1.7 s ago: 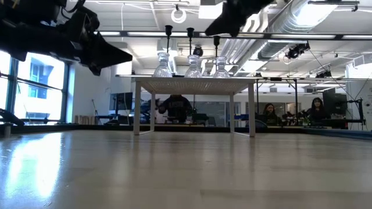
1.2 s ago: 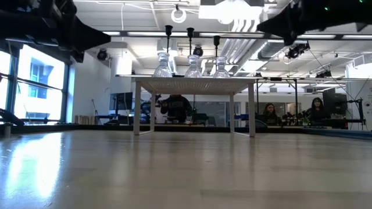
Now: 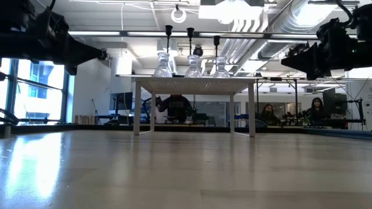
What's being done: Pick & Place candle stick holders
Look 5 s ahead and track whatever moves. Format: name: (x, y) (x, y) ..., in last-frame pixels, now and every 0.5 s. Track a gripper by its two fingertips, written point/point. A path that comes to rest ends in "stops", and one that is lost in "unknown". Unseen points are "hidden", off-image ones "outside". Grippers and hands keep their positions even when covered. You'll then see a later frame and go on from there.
robot's left gripper: (102, 56)/(102, 56) (102, 63)/(102, 63) stops
robot's right gripper: (282, 62)/(282, 62) (282, 73)/(282, 73) stops

